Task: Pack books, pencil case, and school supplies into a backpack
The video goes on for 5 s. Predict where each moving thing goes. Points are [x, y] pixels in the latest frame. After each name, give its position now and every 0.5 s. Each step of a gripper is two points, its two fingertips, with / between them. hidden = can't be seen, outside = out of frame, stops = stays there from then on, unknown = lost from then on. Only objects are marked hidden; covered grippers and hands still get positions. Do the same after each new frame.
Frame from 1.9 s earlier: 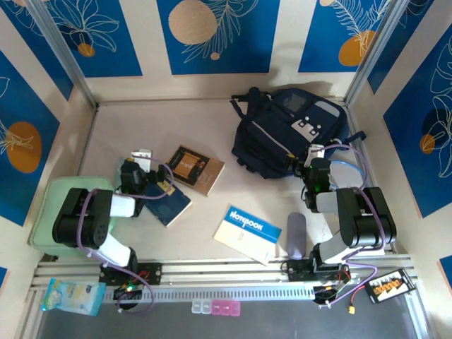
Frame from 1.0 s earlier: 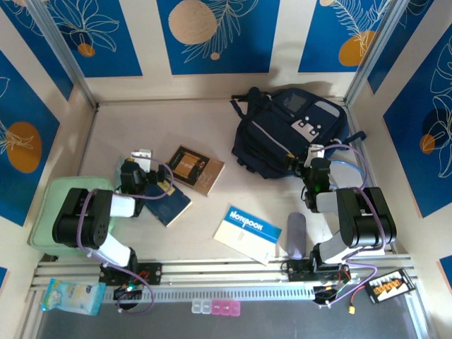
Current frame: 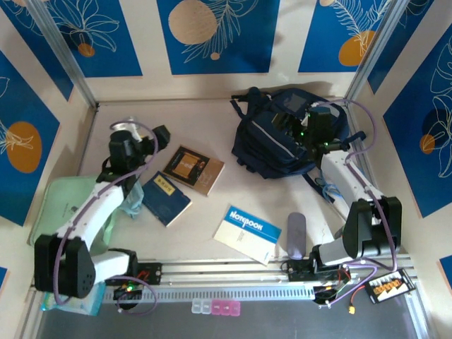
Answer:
navy backpack: [290, 133] [290, 133] [290, 133] [290, 133] [282, 131] [272, 129] [242, 136] [232, 139] [235, 139] [242, 135] [237, 136]
left gripper: [134, 124]/[165, 131] [214, 135]/[233, 147] [236, 137]/[249, 149] [240, 143]/[246, 149] [235, 141]/[239, 146] [227, 136]/[231, 141] [196, 146]/[200, 151] [206, 148]/[216, 161] [218, 147]/[232, 165] [215, 140]/[227, 157] [260, 155]/[264, 172]
right gripper: [274, 118]/[297, 113] [282, 133]/[297, 143] [283, 139]/[297, 153] [284, 139]/[297, 155] [288, 135]/[299, 152] [292, 130]/[301, 149] [279, 140]/[292, 159] [274, 146]/[284, 159] [273, 151]/[280, 159] [274, 152]/[280, 160] [274, 147]/[281, 157]

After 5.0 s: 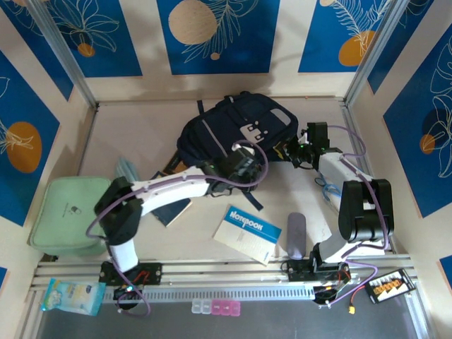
left gripper: [260, 155]/[264, 172] [268, 151]/[271, 166] [273, 147]/[276, 157] [274, 147]/[277, 155] [275, 146]/[278, 150] [275, 145]/[278, 150] [259, 155]/[261, 159] [242, 164]/[244, 168] [238, 159]/[233, 184] [242, 158]/[236, 182] [245, 157]/[238, 181]
right gripper: [274, 147]/[281, 157] [276, 141]/[283, 153] [277, 138]/[285, 151] [277, 138]/[285, 151] [277, 138]/[285, 151] [277, 138]/[285, 151] [278, 142]/[286, 154] [280, 146]/[287, 156] [281, 147]/[289, 158] [278, 148]/[288, 162] [276, 149]/[287, 166]

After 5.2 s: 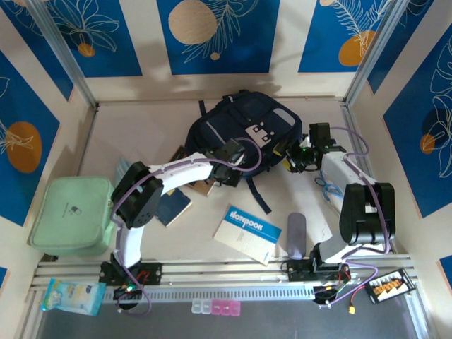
navy backpack: [244, 134] [246, 133] [246, 133] [253, 133] [254, 142] [257, 147] [259, 147] [260, 147] [263, 144] [267, 143] [272, 143]
left gripper: [246, 157]/[239, 180] [248, 154]/[241, 177] [246, 153]/[239, 177] [225, 146]/[218, 169] [246, 160]/[234, 185] [263, 169]/[249, 193] [271, 172]/[256, 192] [268, 170]/[254, 193] [237, 155]/[224, 178] [252, 153]/[240, 175] [265, 157]/[253, 178]
right gripper: [275, 150]/[286, 168] [262, 158]/[271, 176] [263, 164]/[268, 173] [270, 162]/[276, 172] [282, 154]/[292, 168] [282, 160]/[293, 178] [270, 175]/[279, 195] [275, 181]/[280, 191] [288, 171]/[294, 182] [294, 156]/[305, 177] [276, 169]/[287, 194]

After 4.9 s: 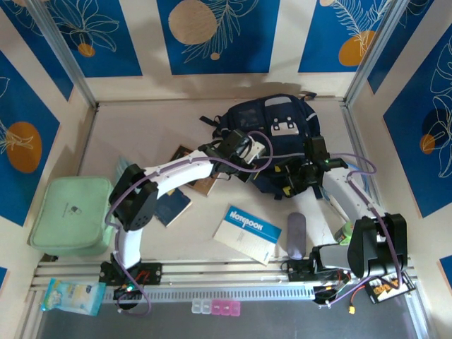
navy backpack: [272, 143] [272, 143] [272, 142] [272, 141] [270, 140] [268, 139] [263, 138] stops
dark blue book with yellow label: [166, 199] [166, 199] [166, 199] [166, 199] [166, 199] [166, 199] [166, 199] [167, 199] [175, 205] [187, 212] [188, 212]
left gripper: [265, 157]/[253, 178] [266, 157]/[253, 178] [262, 159]/[248, 179] [254, 153]/[243, 172] [243, 142]/[236, 161] [228, 135]/[224, 153] [198, 152]/[195, 167] [186, 171]/[181, 184] [194, 184]/[189, 196] [200, 198]/[195, 209] [186, 205]/[181, 217]
right gripper: [275, 168]/[286, 194] [278, 170]/[289, 198] [280, 176]/[286, 193] [277, 177]/[282, 191] [272, 175]/[277, 190] [265, 171]/[272, 188] [241, 158]/[254, 177] [217, 156]/[232, 168] [211, 162]/[231, 172] [208, 168]/[227, 177] [202, 185]/[218, 191]

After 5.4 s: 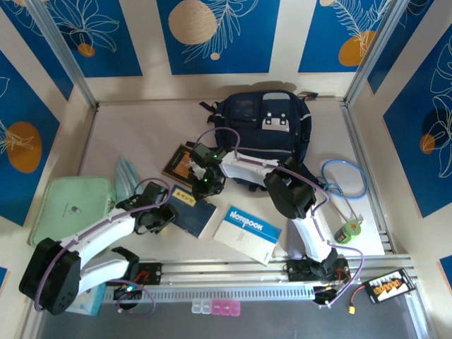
dark blue book with yellow label: [189, 211] [189, 211] [189, 210] [189, 203] [189, 195] [191, 184] [203, 157] [214, 129] [223, 117] [246, 122] [281, 133]
left gripper: [176, 210]/[169, 223] [177, 210]/[171, 220] [178, 209]/[173, 218] [178, 200]/[175, 208] [179, 192]/[177, 198] [182, 180]/[180, 185] [194, 155]/[192, 161] [207, 130]/[204, 137] [215, 118]/[212, 127] [224, 123]/[220, 135] [244, 127]/[241, 140]
right gripper: [196, 198]/[210, 201] [197, 198]/[210, 202] [197, 198]/[210, 202] [200, 190]/[212, 195] [203, 183]/[214, 189] [208, 173]/[218, 181] [219, 154]/[226, 166] [229, 134]/[234, 151] [237, 124]/[241, 140] [256, 128]/[262, 136] [287, 136]/[291, 142]

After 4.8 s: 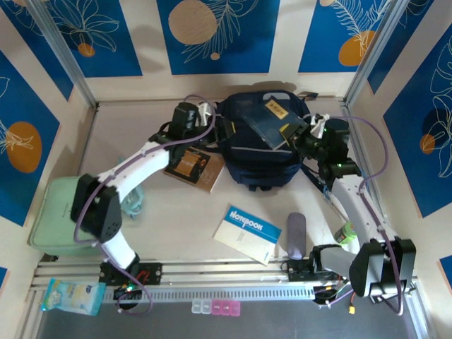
navy backpack: [262, 138] [262, 138] [248, 142] [239, 145] [239, 144] [239, 144] [239, 143] [240, 141] [242, 138] [243, 136] [243, 135]
dark blue book with yellow label: [274, 123] [289, 144] [282, 147] [279, 148] [290, 147] [300, 146] [302, 144] [287, 143] [271, 141] hidden hidden
brown and black book: [195, 168] [195, 168] [187, 171] [182, 174] stops
left gripper: [233, 125]/[231, 137] [256, 128]/[253, 143] [250, 144]/[248, 156] [246, 156]/[243, 165] [245, 159]/[241, 166] [245, 162]/[239, 167] [244, 158]/[238, 162] [243, 141]/[239, 145] [243, 124]/[239, 128] [244, 114]/[241, 118] [246, 110]/[243, 115]
right gripper: [280, 129]/[285, 136] [294, 144]/[298, 150] [289, 146]/[292, 151] [287, 146]/[291, 151] [296, 146]/[300, 151] [305, 146]/[309, 152] [307, 146]/[311, 151] [292, 144]/[297, 149] [278, 142]/[282, 148] [261, 136]/[265, 142] [243, 127]/[247, 133]

